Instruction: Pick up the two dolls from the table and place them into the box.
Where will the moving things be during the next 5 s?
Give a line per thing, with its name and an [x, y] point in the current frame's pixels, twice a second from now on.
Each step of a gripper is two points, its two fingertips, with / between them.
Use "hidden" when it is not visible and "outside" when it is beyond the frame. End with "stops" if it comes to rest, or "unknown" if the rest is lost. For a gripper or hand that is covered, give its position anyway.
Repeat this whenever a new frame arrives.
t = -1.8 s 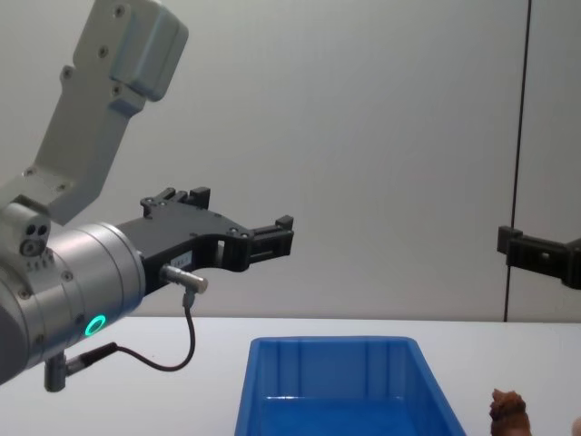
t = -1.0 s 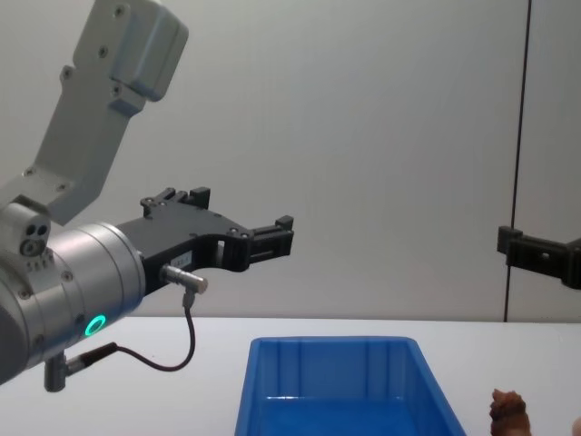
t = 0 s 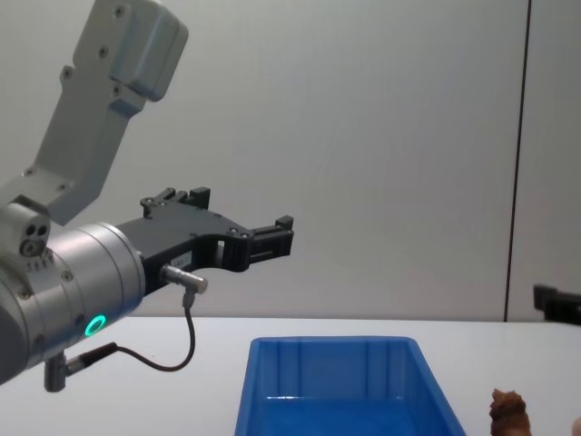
pink toy pig: [578, 429] [578, 429] [578, 429] [578, 429] [577, 428] [574, 409] [553, 347] [488, 289] [402, 338] [353, 433] [355, 434]
right gripper: [540, 298]/[579, 279] [556, 362]/[579, 341] [563, 408]/[579, 387] [566, 434]/[579, 414] outside outside [552, 372]/[569, 360] [485, 312]/[516, 300] [397, 321]/[435, 303] [346, 352]/[402, 325] [380, 347]/[449, 321]

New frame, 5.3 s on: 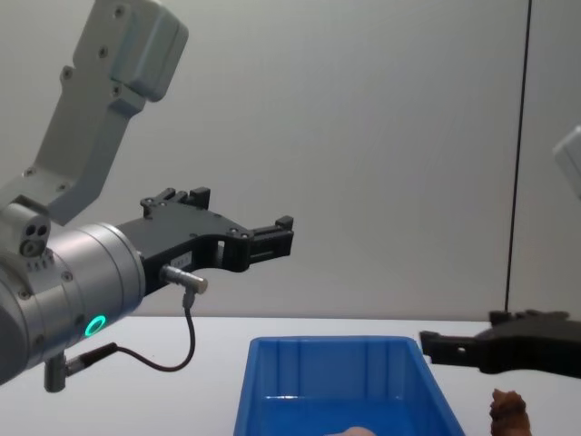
brown toy lion: [510, 421] [510, 421] [510, 421] [510, 417] [504, 385] [467, 326] [404, 340] [373, 407] [367, 408] stops
left gripper: [202, 196]/[286, 226] [202, 196]/[286, 226] [202, 196]/[286, 226] [202, 196]/[286, 226] [202, 196]/[286, 226] [202, 196]/[286, 226] [202, 196]/[286, 226] [202, 196]/[286, 226] [202, 196]/[286, 226] [193, 207]/[277, 237] [145, 268]/[232, 298]
right gripper: [426, 343]/[496, 322] [456, 379]/[525, 360] [465, 413]/[528, 395] [475, 415]/[522, 402] [474, 366]/[512, 357] [435, 297]/[474, 288] [371, 275]/[416, 263] [358, 288]/[416, 273] [405, 285]/[470, 268] [438, 293]/[502, 275] [452, 297]/[515, 278]

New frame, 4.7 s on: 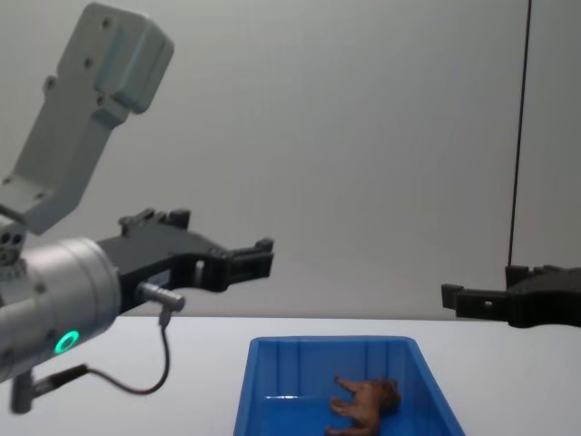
blue rounded toy figure: hidden hidden hidden hidden hidden [128, 434] [128, 434] [133, 425] [157, 372] [229, 310] [283, 395]
left gripper: [182, 218]/[266, 249] [121, 302]/[209, 331] [87, 391]/[174, 419] [86, 419]/[172, 430] [89, 434]/[170, 434] [101, 434]/[154, 434] [112, 434]/[133, 434] [116, 425]/[136, 427] [140, 364]/[156, 374] [214, 300]/[228, 310] [289, 277]/[320, 290]

